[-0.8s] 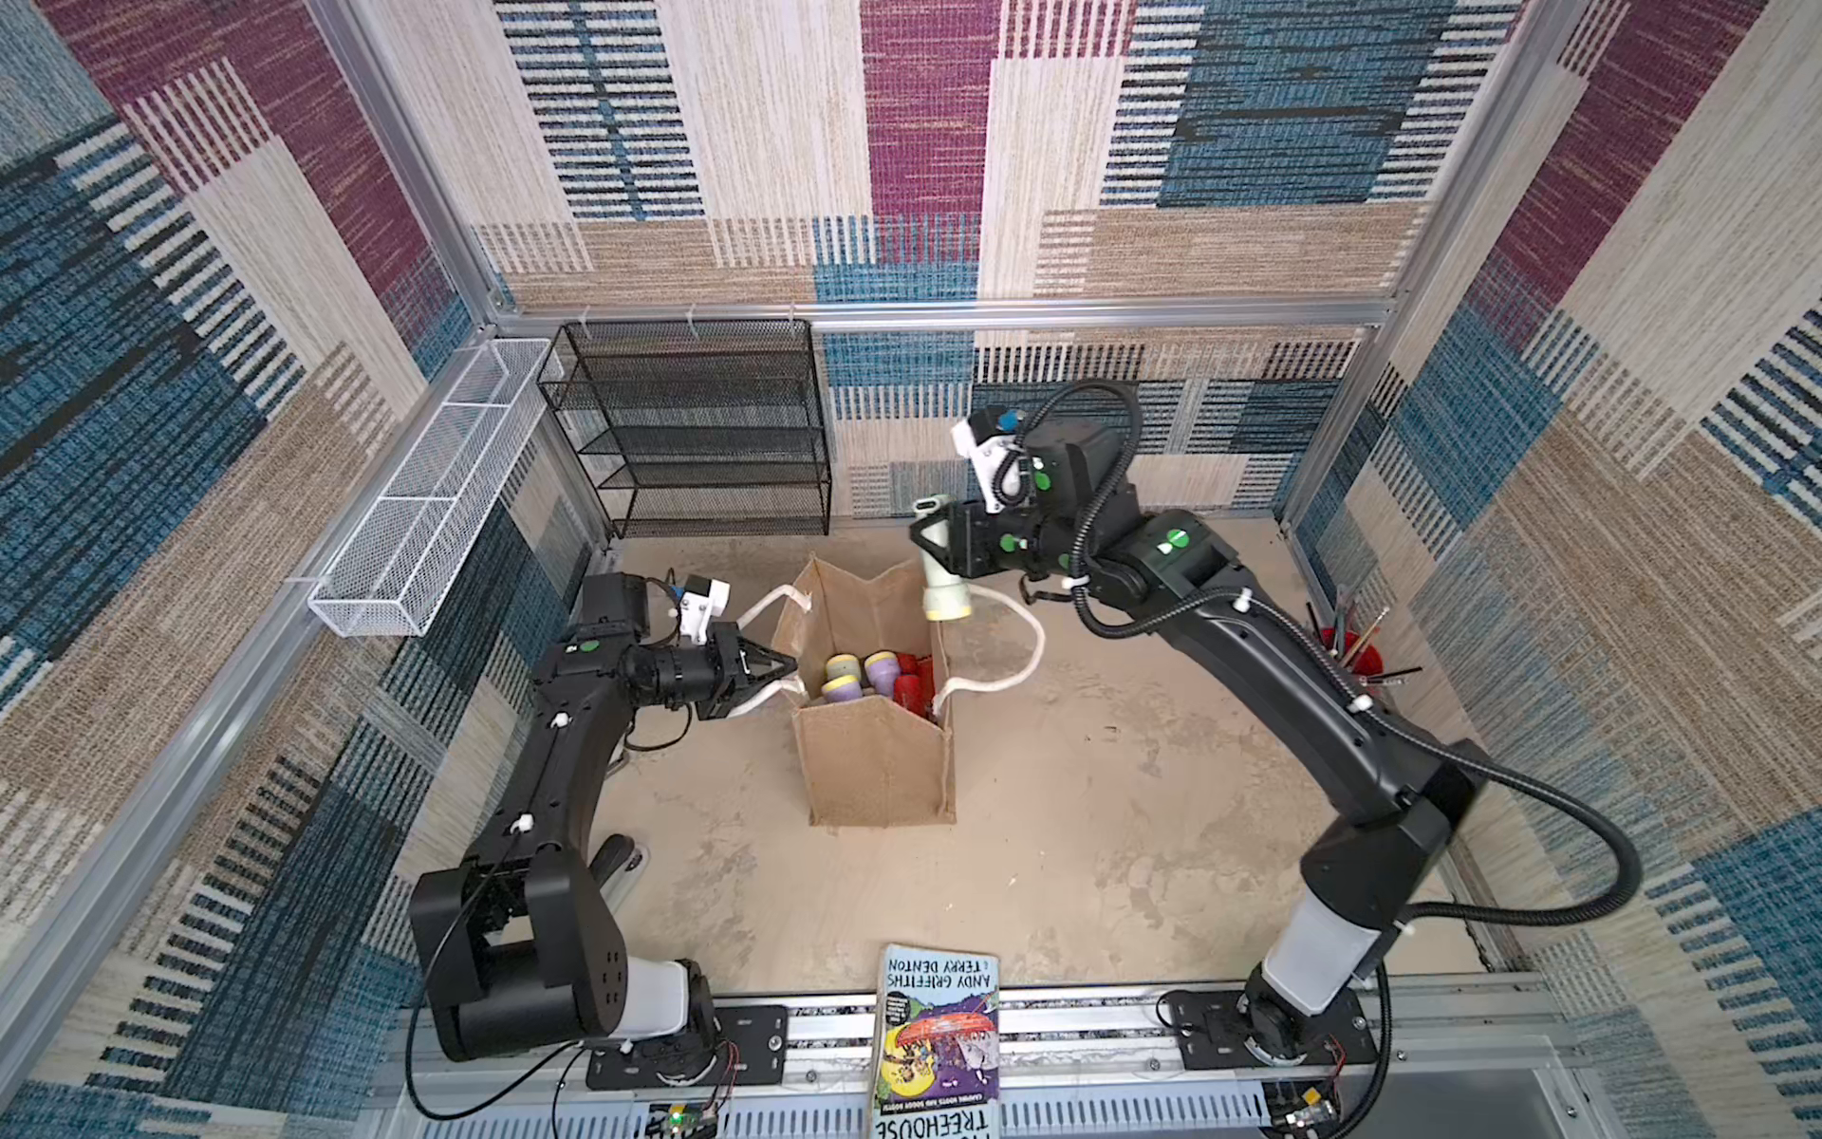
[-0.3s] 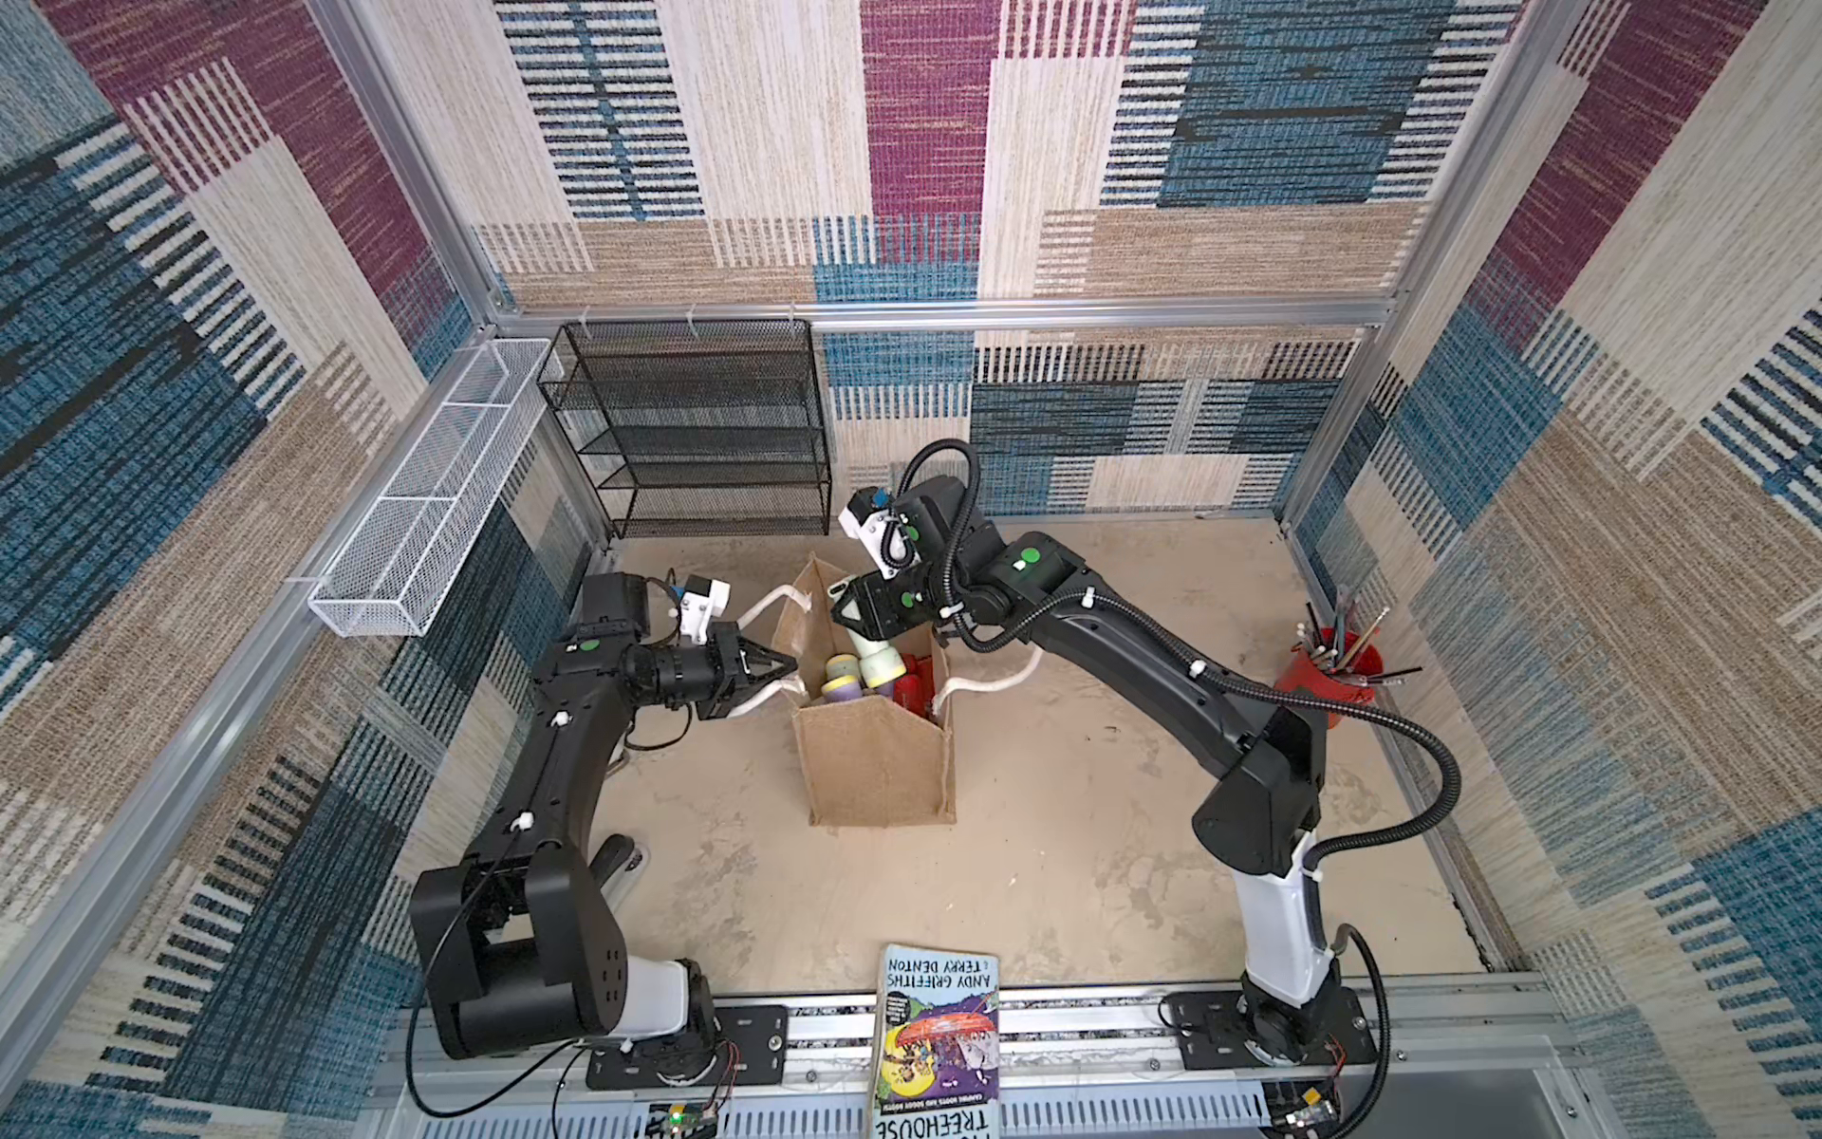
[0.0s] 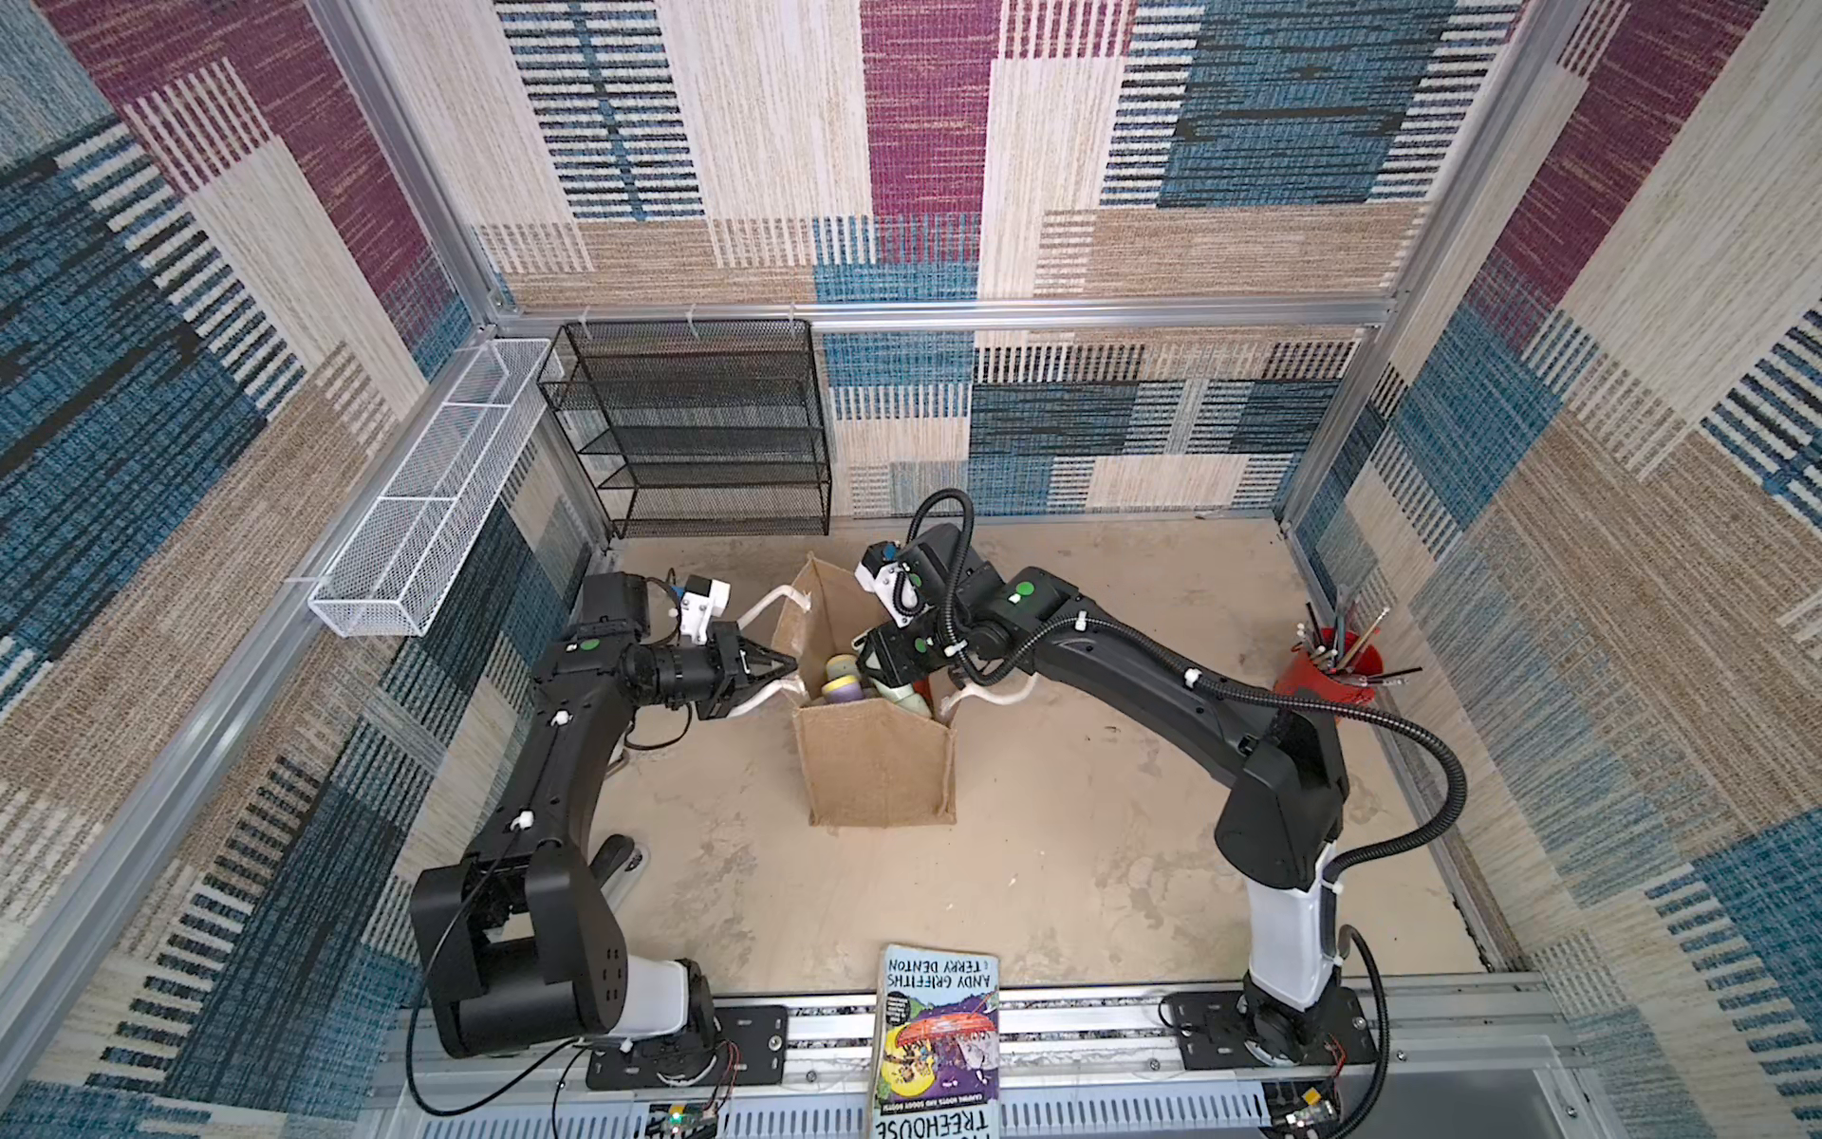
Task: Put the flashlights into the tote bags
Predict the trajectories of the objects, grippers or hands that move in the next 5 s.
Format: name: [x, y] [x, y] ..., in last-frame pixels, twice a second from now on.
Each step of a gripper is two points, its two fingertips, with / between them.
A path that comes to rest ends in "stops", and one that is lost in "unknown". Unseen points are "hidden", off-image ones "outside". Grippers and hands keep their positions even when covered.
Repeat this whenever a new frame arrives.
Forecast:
pale green flashlight: [894, 683] hidden [937, 683] [935, 680] [931, 676] [940, 672] [973, 663] [993, 655] stops
brown tote bag with white handles: [871, 695] [875, 695] [875, 695] [876, 695] [881, 696] [903, 696] [946, 688] [962, 678] stops
robot's left gripper: [793, 667]/[794, 665] [793, 667]/[794, 664] [794, 668]/[795, 666] [798, 669]/[799, 667] [806, 669]/[807, 667] [851, 675]/[853, 673] [913, 651]/[915, 649] [911, 638]/[926, 630] [759, 619]/[789, 606] [645, 723]/[683, 703] [671, 711]/[708, 698]
robot's right gripper: [859, 667]/[882, 656] [901, 678]/[926, 670] [885, 658]/[932, 642] [885, 594]/[940, 576] [921, 635]/[953, 624] [972, 616]/[978, 615] [1025, 614]/[1031, 613] [1035, 601]/[1045, 600] [1069, 559]/[1138, 557] [1199, 635]/[1268, 655] [1203, 666]/[1269, 683]

